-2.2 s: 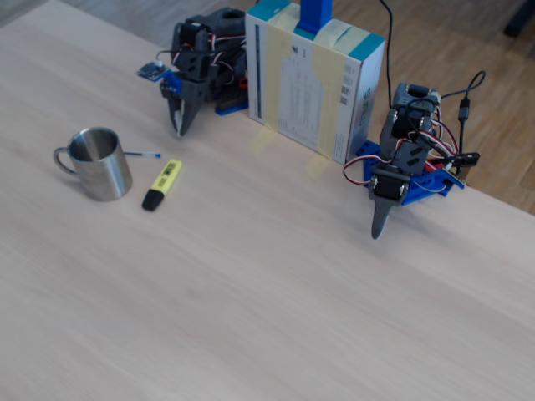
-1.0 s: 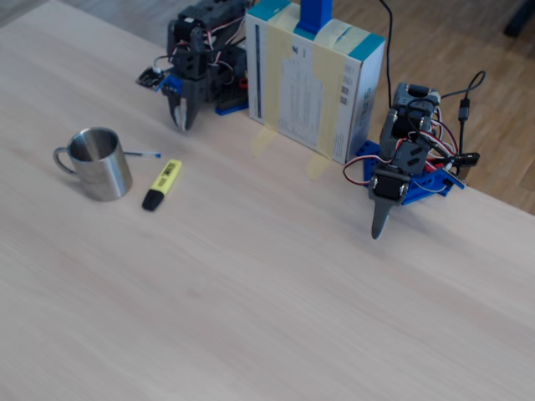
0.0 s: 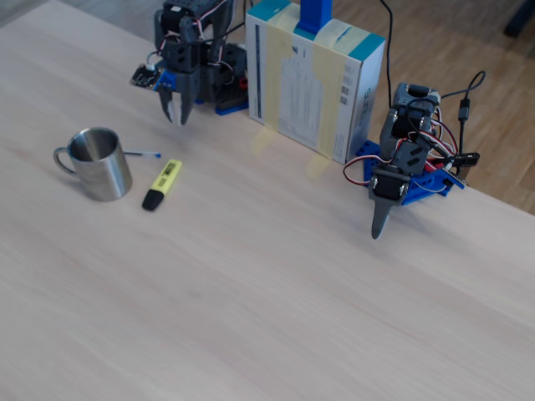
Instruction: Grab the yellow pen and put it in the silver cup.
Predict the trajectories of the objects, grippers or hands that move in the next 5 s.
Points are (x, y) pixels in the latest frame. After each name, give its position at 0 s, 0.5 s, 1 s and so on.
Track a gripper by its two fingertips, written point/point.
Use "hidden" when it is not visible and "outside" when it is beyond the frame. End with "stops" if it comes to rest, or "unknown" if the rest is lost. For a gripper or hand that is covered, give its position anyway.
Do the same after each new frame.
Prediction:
gripper: (179, 128)/(174, 129) (177, 133)/(164, 135) (171, 141)/(159, 144) (169, 156)/(156, 159) (169, 169)/(157, 173) (172, 179)/(160, 184) (172, 186)/(160, 191) (170, 193)/(158, 197) stops

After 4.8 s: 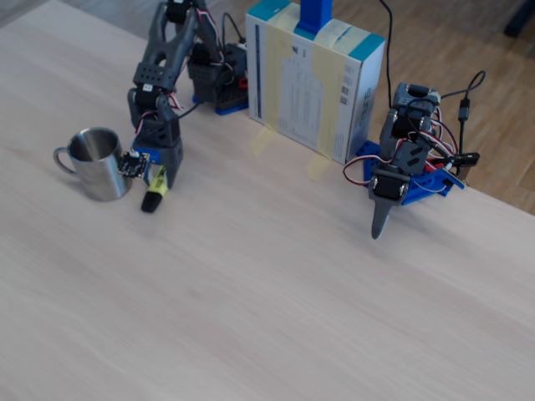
yellow highlighter pen: (157, 186) (156, 179) (150, 165) (143, 149) (134, 132) (124, 120) (116, 106) (106, 90) (100, 84) (93, 77) (85, 82)
gripper: (169, 192)/(160, 196) (167, 188)/(158, 191) (162, 176)/(152, 178) (153, 158)/(143, 158) (144, 138)/(134, 136) (134, 135)/(123, 130) (124, 116)/(113, 108) (111, 95)/(102, 86) (98, 87)/(91, 78) (93, 82)/(85, 72) (87, 88)/(80, 78)

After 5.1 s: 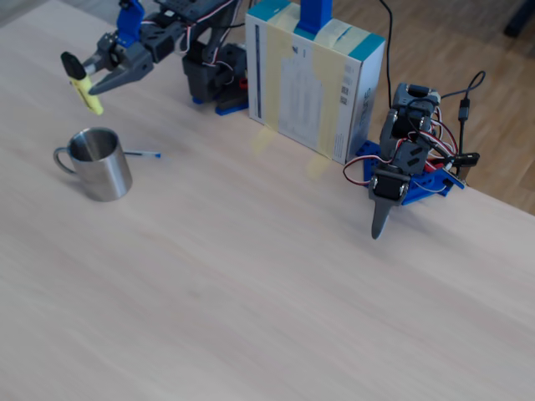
yellow highlighter pen: (83, 84) (80, 95) (76, 103) (77, 120) (81, 129) (90, 137) (92, 139) (92, 139) (92, 139) (91, 139) (94, 157)
gripper: (84, 91)/(77, 81) (82, 103)/(74, 94) (74, 109)/(67, 100) (78, 128)/(70, 120) (80, 138)/(73, 131) (92, 148)/(84, 141) (94, 149)/(86, 142) (94, 149)/(86, 142) (94, 149)/(86, 142) (94, 149)/(84, 141) (94, 149)/(81, 139)

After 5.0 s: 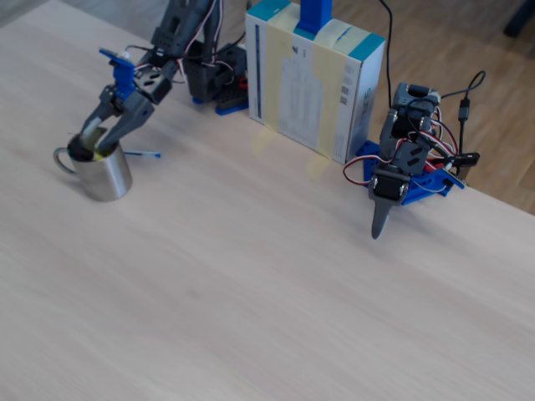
gripper: (94, 149)/(81, 139) (94, 149)/(80, 138) (90, 143)/(76, 130) (95, 136)/(80, 124) (100, 124)/(85, 112) (107, 115)/(93, 102) (114, 109)/(99, 97) (124, 113)/(110, 100) (122, 121)/(109, 109) (129, 130)/(115, 120) (143, 138)/(133, 133)

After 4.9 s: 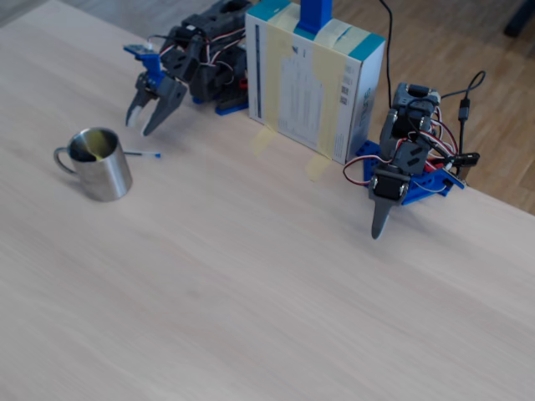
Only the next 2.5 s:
gripper: (140, 138)/(126, 130) (158, 136)/(158, 136) (174, 135)/(174, 135) stops

